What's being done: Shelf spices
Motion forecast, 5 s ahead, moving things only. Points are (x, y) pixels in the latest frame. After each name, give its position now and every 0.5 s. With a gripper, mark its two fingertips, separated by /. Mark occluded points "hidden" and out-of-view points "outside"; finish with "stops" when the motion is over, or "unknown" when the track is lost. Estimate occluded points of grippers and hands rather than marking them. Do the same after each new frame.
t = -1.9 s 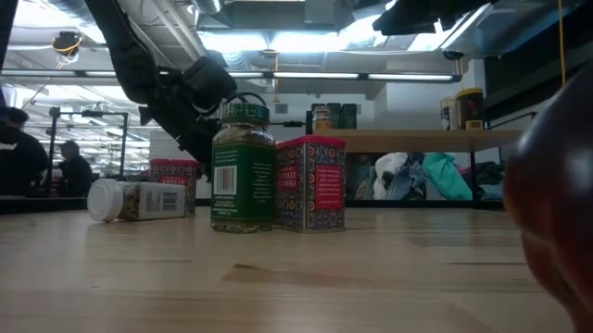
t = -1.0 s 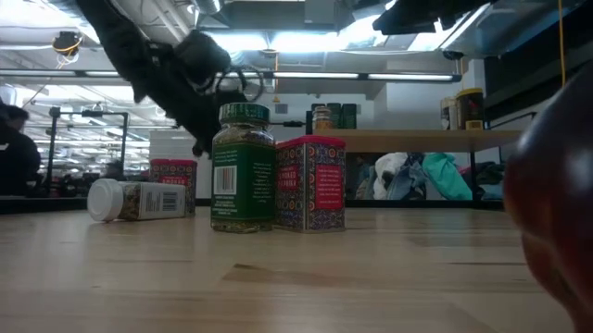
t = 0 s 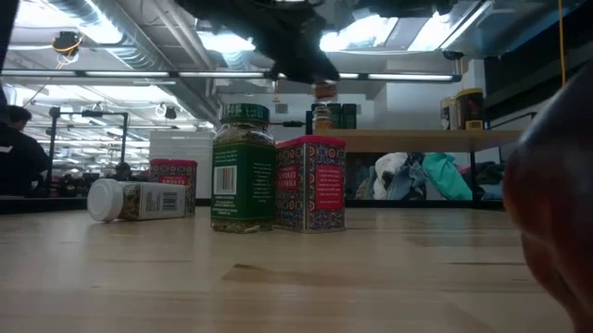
small clear spice jar: (324, 87) (351, 99) (347, 113) (344, 118) stops
robot's left gripper: (328, 82)/(337, 77) (355, 100)/(365, 98) (346, 112)/(356, 111) (345, 113)/(357, 111) (346, 84)/(357, 81) (321, 40)/(330, 35) (246, 37)/(252, 30) (235, 55)/(239, 51) stops
robot's right gripper: (369, 8)/(379, 13) (369, 1)/(377, 7) (369, 2)/(377, 8) (369, 2)/(377, 8) (370, 7)/(378, 12) (371, 21)/(379, 25) (348, 83)/(357, 84) (355, 102)/(356, 102) (353, 96)/(354, 96) (354, 99)/(355, 99) (353, 122)/(354, 122)

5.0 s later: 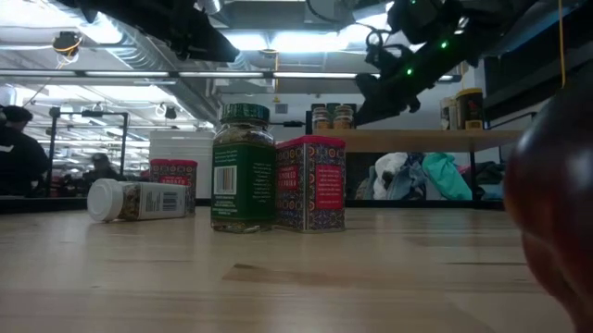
robot's left gripper: (234, 58)/(238, 53) (234, 61)/(237, 55) (234, 61)/(237, 55) (257, 73)/(264, 67) (265, 142)/(274, 142) (269, 178)/(276, 178) (277, 181)/(284, 181) (277, 183)/(279, 183) (277, 172)/(277, 172) (278, 169)/(282, 168) (279, 180)/(286, 182)
robot's right gripper: (353, 122)/(354, 122) (348, 122)/(350, 122) (349, 95)/(351, 95) (360, 81)/(361, 81) (364, 83)/(365, 83) (367, 88)/(368, 88) stops

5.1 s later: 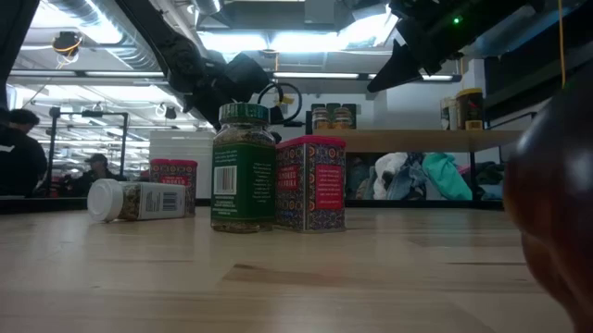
small clear spice jar: hidden hidden hidden hidden hidden hidden hidden (284, 106) (326, 92) (334, 109) (329, 114)
robot's left gripper: (278, 179)/(285, 182) (277, 175)/(285, 178) (269, 183)/(277, 184) (274, 189)/(282, 190) (273, 194)/(282, 196) (273, 194)/(282, 196) (271, 161)/(277, 161) (281, 115)/(285, 109) (327, 78)/(333, 70) (331, 115)/(340, 112) (326, 126)/(334, 123)
robot's right gripper: (368, 89)/(369, 90) (368, 90)/(369, 90) (368, 89)/(369, 90) (368, 89)/(369, 90) (368, 90)/(369, 90) (369, 90)/(369, 90) (369, 91)/(370, 91) (369, 90)/(370, 91) (377, 68)/(378, 69) (395, 43)/(395, 44) (392, 47)/(392, 48)

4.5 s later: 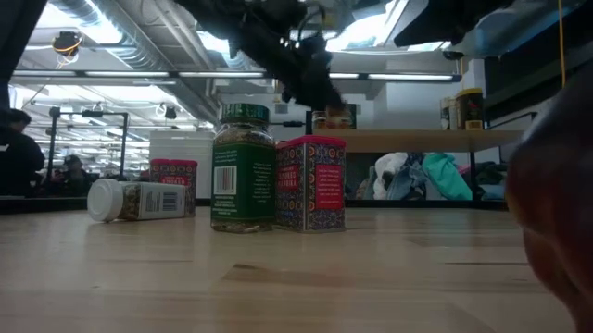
small clear spice jar: (335, 109) (329, 114) (328, 115) stops
robot's left gripper: (333, 110)/(342, 107) (326, 126)/(334, 123) (324, 127)/(334, 124) (317, 107)/(327, 104) (302, 61)/(311, 56) (244, 55)/(249, 46) (217, 56)/(219, 42) (219, 58)/(221, 44) (219, 57)/(221, 43) (219, 57)/(221, 43) (216, 64)/(220, 52)
robot's right gripper: (395, 42)/(395, 43) (392, 47)/(392, 48) (392, 47)/(392, 48) (391, 46)/(392, 47) (385, 51)/(386, 51) (340, 90)/(341, 91) (324, 68)/(325, 69) (320, 45)/(321, 46) (311, 66)/(313, 74) (277, 115)/(286, 122) (280, 97)/(286, 107)

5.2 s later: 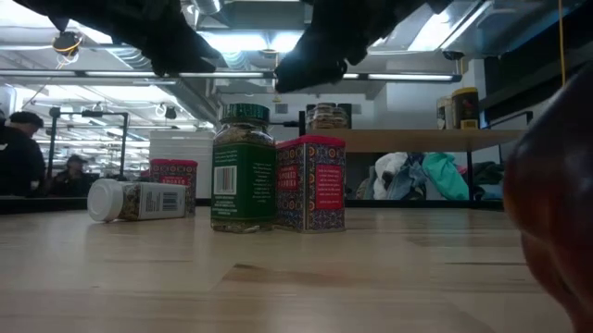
green-lidded herb jar: (244, 169) (244, 169) (244, 169) (245, 171) (257, 107) (317, 52) (367, 67) (376, 92) (376, 99) (372, 104) (368, 108)
robot's left gripper: (214, 69)/(218, 56) (213, 72)/(217, 60) (213, 73)/(217, 61) (212, 75)/(216, 63) stops
robot's right gripper: (276, 75)/(277, 89) (244, 78)/(245, 95) (227, 121)/(230, 129) (220, 128)/(223, 131) (226, 82)/(232, 88) (306, 15)/(313, 18) (360, 55)/(369, 57) (365, 72)/(375, 75) (364, 76)/(373, 80) (359, 94)/(369, 97) (354, 103)/(364, 107)

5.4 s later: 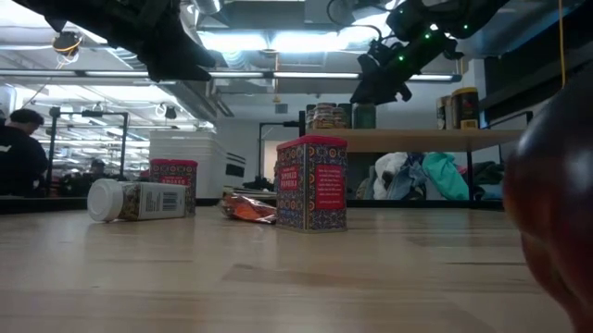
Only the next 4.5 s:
patterned smoked paprika tin: (173, 188) (173, 188) (173, 188) (173, 188) (173, 188) (173, 188) (173, 188) (173, 188) (176, 188) (196, 152)
robot's left gripper: (210, 77)/(214, 65) (210, 77)/(214, 66) (210, 77)/(214, 65) (210, 79)/(213, 67) (206, 86)/(209, 74) (192, 105)/(195, 93) (173, 129)/(179, 123) (169, 159)/(172, 157) (168, 181)/(172, 181) (184, 155)/(187, 152)
robot's right gripper: (351, 101)/(361, 107) (350, 96)/(362, 103) (358, 51)/(368, 64) outside/(337, 17) (323, 36)/(318, 61) (308, 60)/(309, 76) (307, 76)/(309, 91) (311, 81)/(312, 95) (310, 82)/(312, 95) (295, 72)/(305, 81)

